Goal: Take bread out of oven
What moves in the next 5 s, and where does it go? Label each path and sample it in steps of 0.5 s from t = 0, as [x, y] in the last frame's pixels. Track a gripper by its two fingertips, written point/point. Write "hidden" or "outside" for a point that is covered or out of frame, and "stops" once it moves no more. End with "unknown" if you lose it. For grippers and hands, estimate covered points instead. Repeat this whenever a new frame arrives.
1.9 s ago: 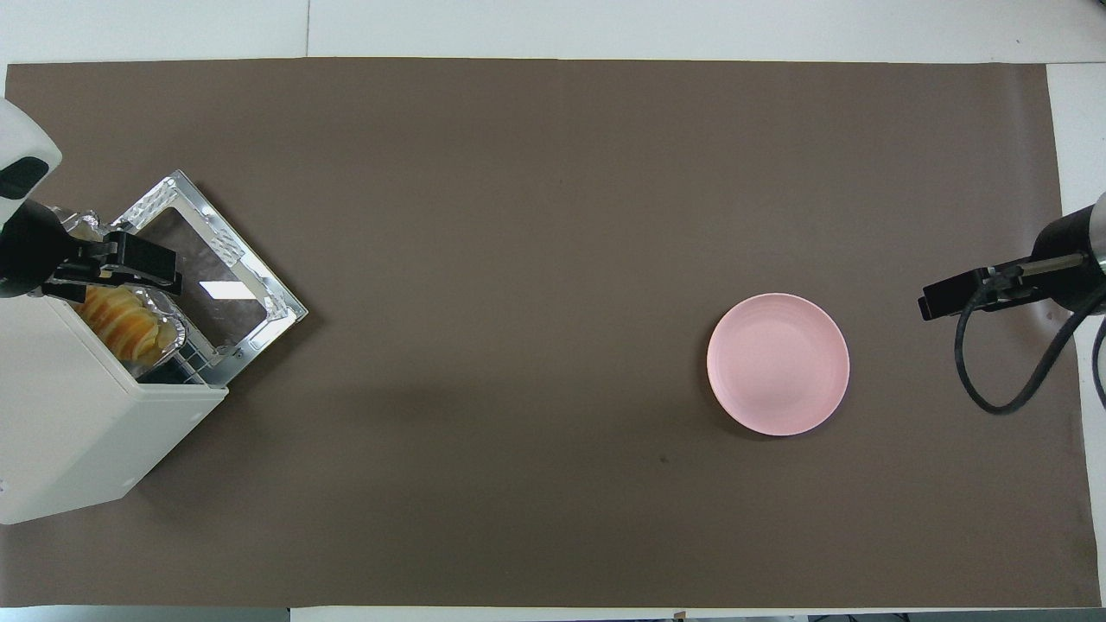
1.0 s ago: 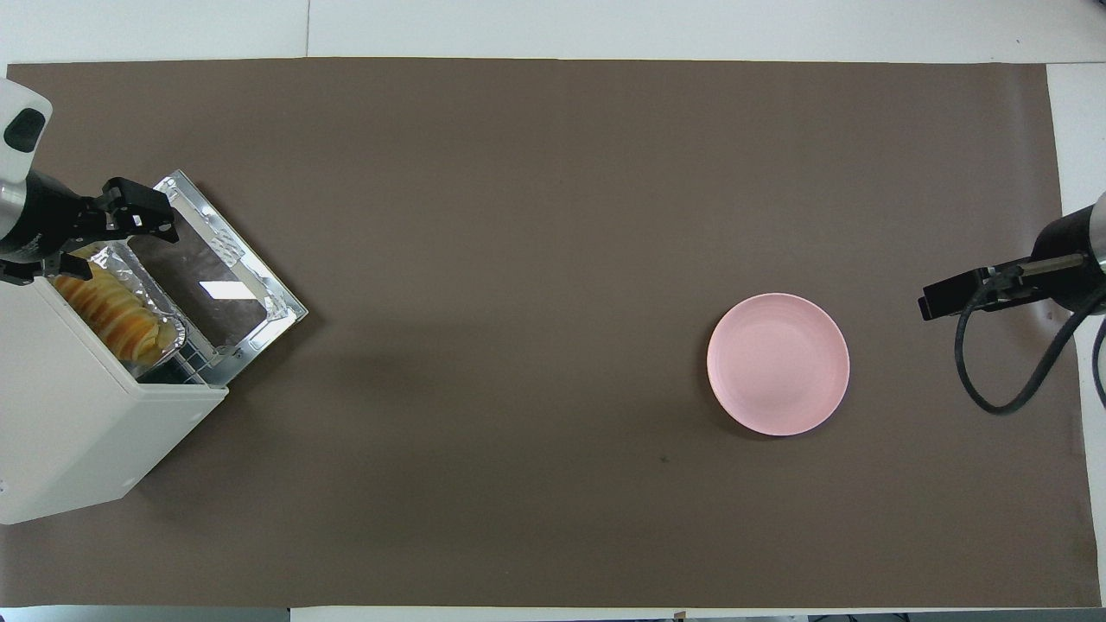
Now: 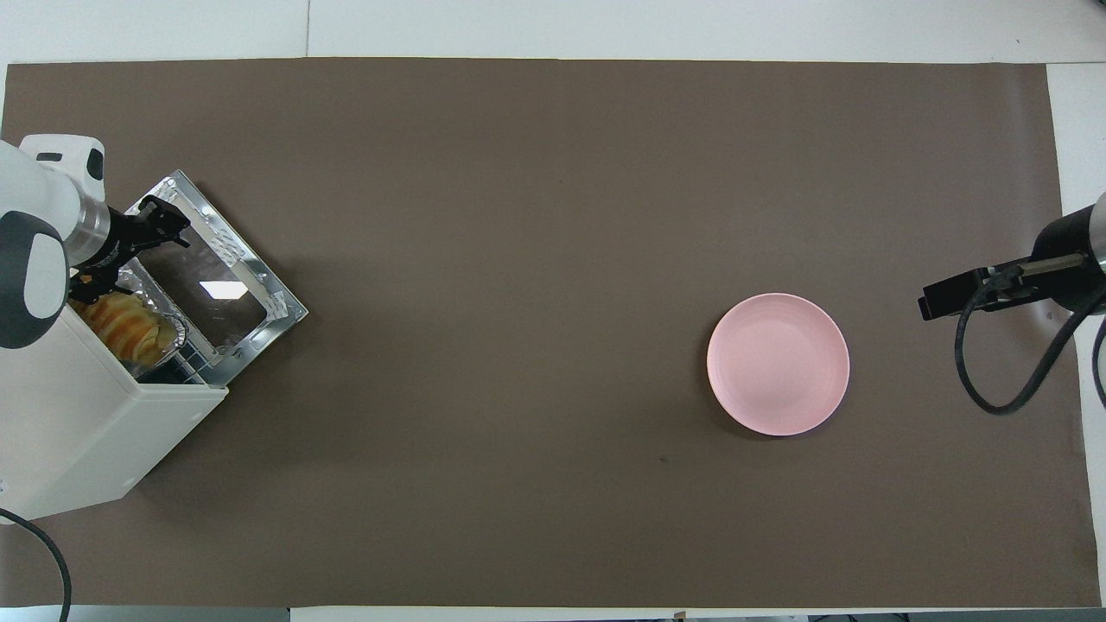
foil tray: [111, 297] [134, 298] [205, 281] [419, 275] [501, 315] [504, 321] [506, 325] [506, 325] [506, 325] [506, 325] [507, 313]
golden ridged bread: [109, 309] [137, 298] [210, 271] [419, 275] [501, 315] [503, 320] [505, 323] [505, 323] [505, 323] [505, 323] [506, 312]
robot's left gripper: [177, 239]/[125, 283] [176, 271]/[160, 285] [259, 243]/[257, 243] [459, 266]/[458, 266] [545, 322]/[544, 322] [554, 306]/[514, 310] [414, 248]/[346, 274] [191, 289]/[109, 315] [133, 338]/[42, 359] [156, 335]/[69, 352] [148, 320]/[60, 328]
robot's right gripper: [1016, 292]/[927, 308] [1016, 292]/[927, 308] [1016, 292]/[928, 307] [1017, 292]/[929, 307] [1012, 293]/[924, 308] [1008, 295]/[920, 310] [886, 301]/[802, 308] [664, 309]/[592, 306] [591, 295]/[529, 289] [574, 299]/[534, 296] [546, 307]/[545, 307]

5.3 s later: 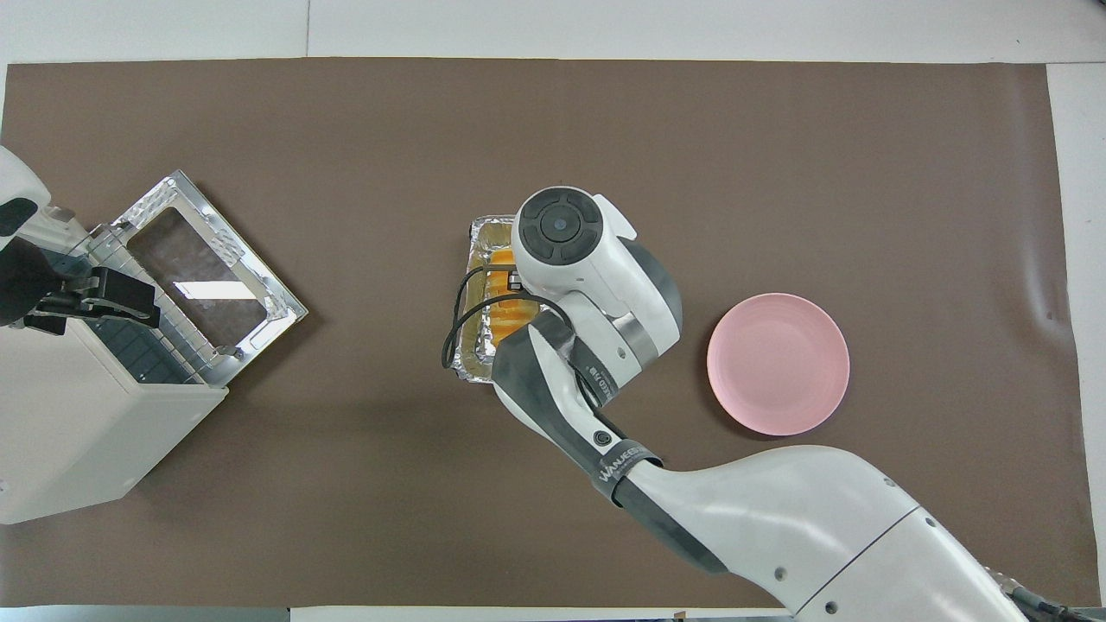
foil tray: [508, 299] [632, 208] [729, 179] [736, 192] [738, 193] [736, 195] [738, 195] [742, 195] stops
golden ridged bread: [508, 299] [628, 211] [722, 184] [728, 194] [731, 197] [729, 199] [732, 200] [739, 205] [750, 229] [767, 291] [764, 351]
robot's right gripper: [561, 291]/[560, 291] [683, 197]/[682, 197] [769, 167]/[768, 167] [781, 174]/[755, 183] [778, 169]/[722, 192] [770, 174]/[714, 197] [755, 187]/[710, 205] [741, 197]/[731, 201] [771, 208]/[760, 212] [777, 295]/[766, 298] [770, 357]/[759, 360]

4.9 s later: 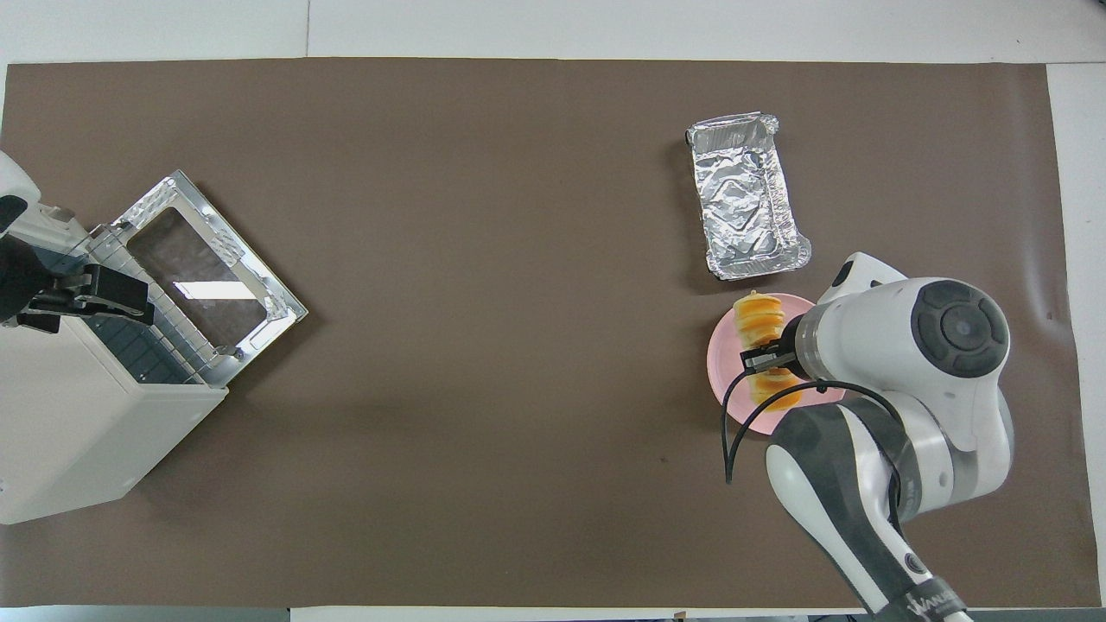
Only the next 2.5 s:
robot's right gripper: [772, 350]/[762, 353] [760, 348]/[750, 351] [781, 339]/[739, 351] [870, 305]/[800, 321] [987, 300]/[902, 316] [1014, 296]/[926, 310]

